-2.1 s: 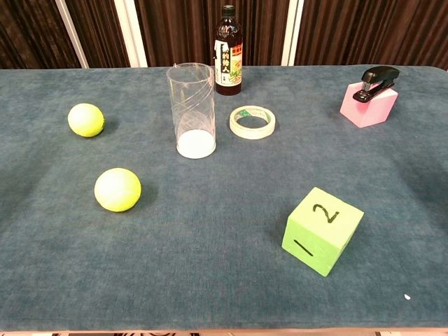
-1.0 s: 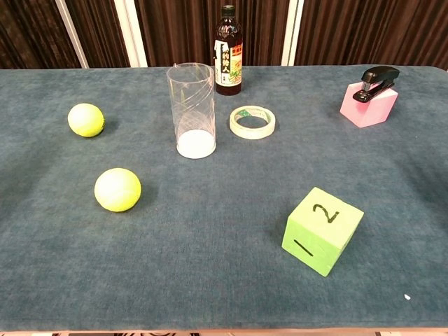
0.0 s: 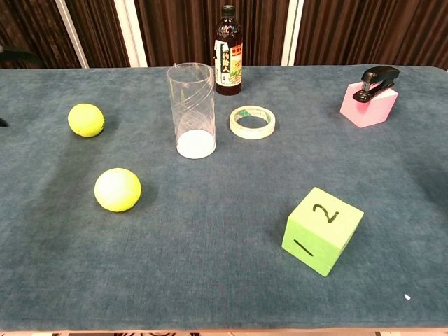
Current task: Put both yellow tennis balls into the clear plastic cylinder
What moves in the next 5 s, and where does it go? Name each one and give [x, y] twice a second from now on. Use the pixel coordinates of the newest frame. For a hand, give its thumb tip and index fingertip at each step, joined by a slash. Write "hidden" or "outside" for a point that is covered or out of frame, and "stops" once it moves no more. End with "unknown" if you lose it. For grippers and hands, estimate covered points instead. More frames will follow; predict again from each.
yellow tennis ball: [86, 120] [86, 120] [86, 120] [83, 117] [83, 103] [110, 50] [153, 13] [174, 34] [191, 110] [191, 131] [194, 129]
five-fingered robot hand: [7, 125]/[40, 61] [65, 132]/[94, 78] [84, 143]/[110, 100] [89, 139]/[108, 109] [95, 120]/[108, 101] [124, 69]/[137, 51] [169, 28]/[181, 6] [190, 52]/[203, 27] [192, 77]/[212, 33] [172, 79]/[201, 22] [72, 112]/[116, 44]

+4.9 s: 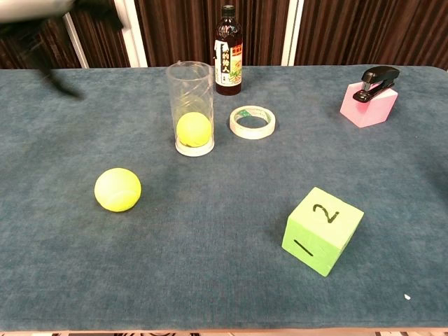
yellow tennis ball: [118, 190] [118, 190] [118, 190] [116, 191] [113, 194] [109, 167] [123, 86] [150, 25] [169, 27] [184, 50] [184, 60]
five-fingered robot hand: [81, 97]/[122, 28] [36, 175]/[94, 108] [77, 215]/[133, 153] [102, 221]/[151, 171] [110, 221]/[144, 188] [113, 192]/[137, 165] [131, 111]/[152, 80] [161, 51]/[178, 18] [180, 51]/[193, 21] [193, 74]/[208, 42] [192, 84]/[211, 56]

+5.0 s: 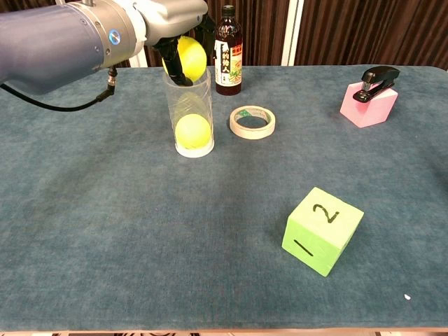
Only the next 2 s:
yellow tennis ball: [184, 60] [188, 66] [190, 100] stops
five-fingered robot hand: [192, 84]/[211, 56] [188, 80]/[209, 39] [134, 48]/[177, 21] [53, 21]/[129, 18] outside

